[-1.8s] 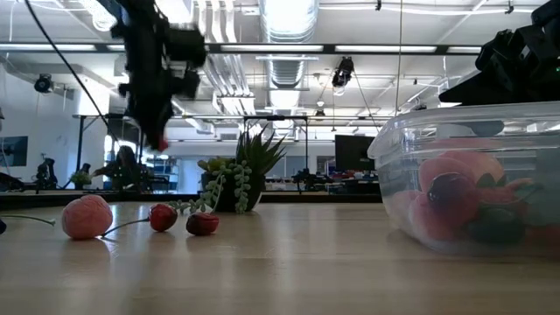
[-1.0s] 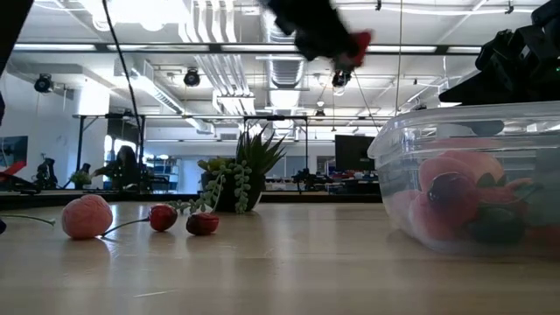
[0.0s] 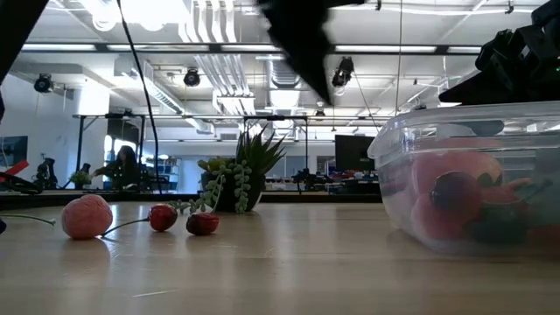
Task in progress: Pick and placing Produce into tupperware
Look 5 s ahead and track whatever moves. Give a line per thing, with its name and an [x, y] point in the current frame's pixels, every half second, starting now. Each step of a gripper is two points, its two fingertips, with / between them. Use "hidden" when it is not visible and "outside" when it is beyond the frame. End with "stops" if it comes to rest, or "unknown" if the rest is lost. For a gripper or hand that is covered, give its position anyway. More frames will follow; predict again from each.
red cherry with green stem: [1, 216] [1, 216] [1, 216] [1, 216] [1, 216] [3, 215] [21, 195] [136, 100] [308, 53] [488, 59] [507, 122]
robot's left gripper: [369, 80]/[374, 63] [151, 129]/[141, 121] [22, 130]/outside [0, 187]/outside [3, 210]/outside [6, 216]/outside [17, 212]/outside [112, 101]/[99, 95] [304, 12]/outside [493, 9]/outside [401, 61]/[433, 20]

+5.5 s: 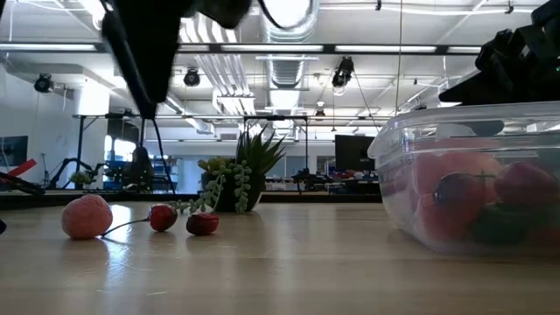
pink peach: [87, 217] [87, 217] [87, 217] [87, 217] [87, 216] [203, 72] [364, 70] [481, 126] [507, 172] stops
robot's left gripper: [164, 99]/[171, 77] [104, 134]/[97, 97] [103, 167]/[76, 151] [113, 208]/[87, 201] [107, 214]/[93, 213] [169, 88]/[161, 69] [381, 20]/outside [451, 34]/outside [221, 119]/[206, 108] [183, 145]/[170, 139] [179, 172]/[169, 170]

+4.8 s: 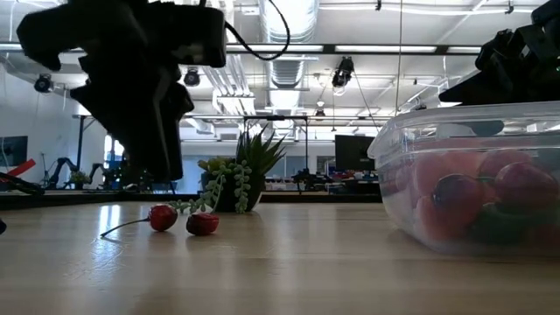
red cherry with dark stem: [162, 218] [162, 218] [167, 210] [207, 180] [303, 176] [400, 173] [477, 170] stops
robot's left gripper: [188, 155]/[177, 150] [182, 187]/[174, 187] [178, 205]/[171, 207] [209, 153]/[209, 151] [388, 14]/[394, 3] [443, 38]/[468, 3] [251, 81]/[255, 60] [211, 146]/[213, 130] [219, 173]/[224, 161] [216, 190]/[221, 179] [215, 199]/[218, 191]

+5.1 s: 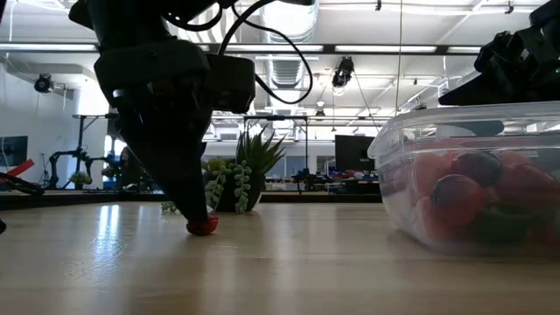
wrinkled dark red fruit: [202, 224] [206, 224] [237, 192] [363, 139] [459, 114] [449, 165] stops
robot's left gripper: [214, 200]/[217, 193] [223, 200]/[225, 195] [236, 182]/[238, 178] [368, 26]/[372, 16] [457, 64]/[468, 51] [408, 76]/[432, 42] outside outside [145, 17]/outside [121, 68]/[106, 45] [126, 118]/[119, 102]

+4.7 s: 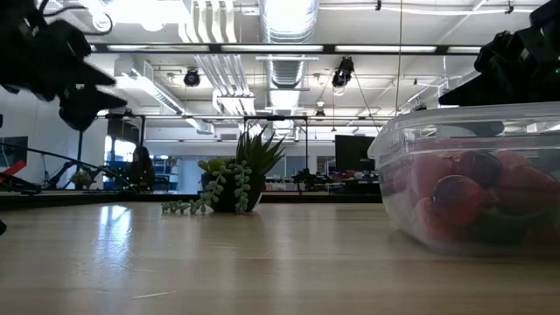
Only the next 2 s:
robot's left gripper: [122, 93]/[110, 74] [126, 121]/[119, 107] [125, 130]/[119, 116] [126, 136]/[120, 124] [125, 141]/[119, 130]

